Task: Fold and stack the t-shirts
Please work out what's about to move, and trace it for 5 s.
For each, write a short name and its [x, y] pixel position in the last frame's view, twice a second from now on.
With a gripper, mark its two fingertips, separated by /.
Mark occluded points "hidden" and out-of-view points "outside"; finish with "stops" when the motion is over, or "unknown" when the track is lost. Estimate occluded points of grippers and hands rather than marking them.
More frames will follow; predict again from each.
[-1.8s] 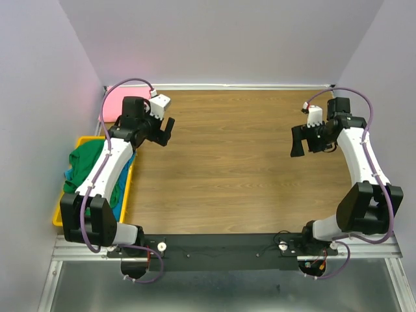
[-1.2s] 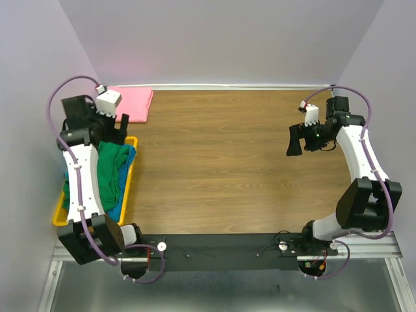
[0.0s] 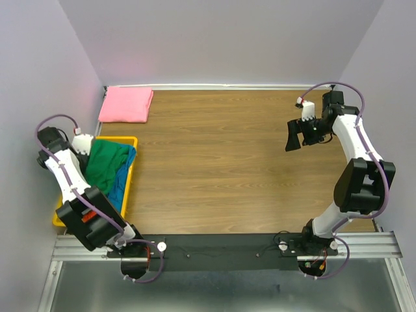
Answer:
green t-shirt: [96, 170] [95, 156] [155, 95] [211, 79] [206, 149] [205, 155] [206, 154] [208, 156] [216, 170] stops
robot's left gripper: [80, 179]/[80, 179] [80, 117]/[80, 117] [129, 22]/[129, 22] [182, 7]/[182, 7] [183, 102]/[197, 116] [175, 138]/[188, 149] [167, 155]/[178, 163] [168, 164]/[168, 164] [153, 173]/[156, 180] [175, 143]/[182, 153] [179, 163]/[179, 163]
robot's right gripper: [286, 149]/[301, 145] [287, 150]/[302, 145] [287, 150]/[303, 144] [289, 149]/[305, 143] [287, 154]/[303, 149] [261, 148]/[274, 142] [251, 145]/[264, 140] [268, 151]/[268, 151] [294, 168]/[298, 166] [285, 154]/[296, 150] [284, 156]/[294, 154]

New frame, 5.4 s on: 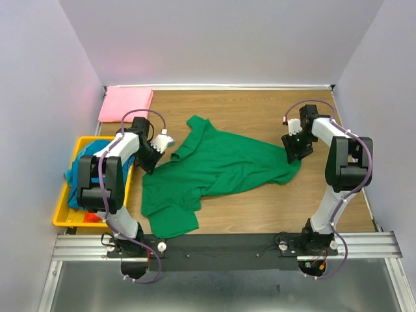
green t-shirt: [211, 174] [205, 175] [205, 175] [205, 175] [204, 178] [203, 182] [203, 183] [203, 183] [203, 183] [222, 144] [231, 59]
robot's left gripper: [152, 173]/[152, 173] [166, 125]/[173, 133] [186, 137]/[193, 144] [186, 142]/[189, 145] [180, 143]/[180, 143] [155, 150]/[159, 152] [182, 117]/[188, 124] [188, 129]/[195, 137] [196, 135]/[196, 135] [176, 80]/[176, 80] [152, 5]/[152, 5]
robot's right gripper: [289, 162]/[298, 159] [291, 147]/[300, 144] [286, 150]/[293, 147] [288, 156]/[292, 154] [295, 154]/[295, 154] [298, 160]/[298, 160] [296, 170]/[296, 170] [296, 165]/[296, 165] [297, 160]/[297, 160] [312, 109]/[312, 109] [338, 37]/[338, 37]

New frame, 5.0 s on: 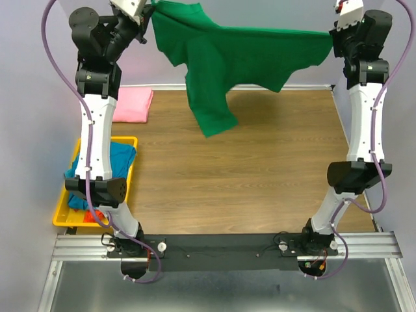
green t-shirt: [231, 58] [232, 64] [244, 70] [248, 90] [253, 156] [240, 190] [233, 178] [231, 143] stops
robot's left gripper: [153, 5]/[153, 5] outside outside [90, 69]/[90, 69] [83, 103]/[83, 103] [149, 122]/[149, 122] [166, 109]/[166, 109] [167, 69]/[180, 78] [162, 107]/[173, 116] [162, 135]/[172, 143] [164, 141]/[173, 148]
robot's right gripper: [338, 37]/[338, 37] [345, 26]/[345, 26] [357, 9]/[357, 9] outside outside [319, 119]/[319, 119] [299, 118]/[299, 118] [297, 98]/[310, 90] [302, 119]/[313, 114] [293, 155]/[299, 154] [293, 161]/[299, 159]

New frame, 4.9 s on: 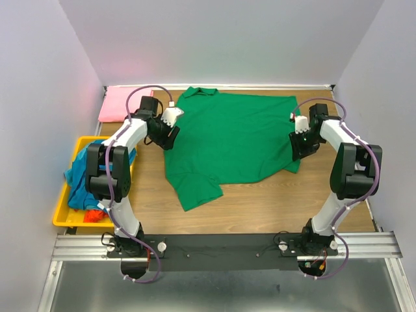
green t-shirt: [231, 141] [231, 141] [232, 141] [233, 142] [234, 143] [234, 145] [234, 147] [235, 148] [237, 156] [237, 157] [235, 165]
robot's left gripper: [163, 140]/[172, 147] [164, 147]/[173, 154] [164, 153]/[168, 157] [160, 153]/[167, 160] [183, 168]/[186, 177] [188, 194]/[188, 202] [188, 175]/[187, 183] [180, 175]/[180, 183] [184, 194]/[182, 202] [181, 171]/[181, 179] [175, 189]/[174, 197]
robot's right gripper: [293, 160]/[299, 158] [296, 163]/[297, 163] [305, 157]/[305, 157] [309, 179]/[312, 173] [298, 168]/[300, 166] [299, 179]/[301, 178] [304, 164]/[306, 162] [299, 172]/[301, 171] [305, 182]/[308, 180] [300, 175]/[302, 173] [302, 187]/[304, 185]

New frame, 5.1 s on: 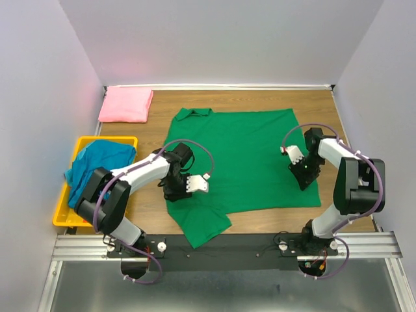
robot's left gripper: [174, 193]/[173, 201] [170, 111]/[175, 120] [167, 99]/[176, 104] [172, 106]/[181, 111] [177, 114]/[181, 116] [179, 113]/[179, 113] [179, 112]/[179, 112] [179, 109]/[179, 109] [176, 98]/[176, 98] [174, 107]/[174, 107] [179, 132]/[179, 132]
robot's right gripper: [301, 189]/[304, 187] [299, 127]/[304, 124] [295, 108]/[303, 106] [291, 108]/[299, 106] [287, 109]/[296, 107] [286, 110]/[294, 108] [285, 110]/[293, 109] [288, 109]/[288, 109] [289, 108]/[289, 108] [291, 107]/[291, 107] [297, 113]/[297, 113]

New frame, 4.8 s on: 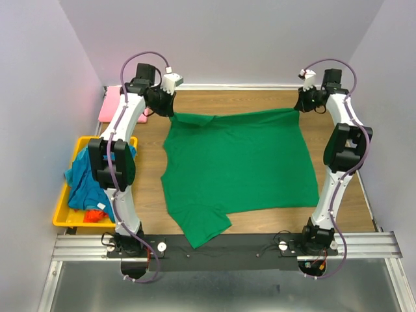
green t-shirt: [234, 167] [235, 174] stops
robot's left gripper: [173, 114]/[173, 114] [181, 152]/[181, 152] [185, 153]/[185, 153] [189, 152]/[189, 152] [189, 161]/[189, 161] [187, 149]/[194, 156] [211, 156]/[215, 166] [209, 157]/[213, 167] [205, 157]/[206, 160] [196, 151]/[198, 155] [205, 140]/[207, 145]
robot's right gripper: [295, 108]/[295, 108] [296, 122]/[296, 122] [296, 129]/[296, 129] [300, 129]/[300, 129] [299, 136]/[304, 132] [300, 133]/[305, 130] [294, 134]/[298, 133] [296, 139]/[301, 138] [297, 140]/[302, 138] [299, 140]/[302, 139] [301, 135]/[304, 134]

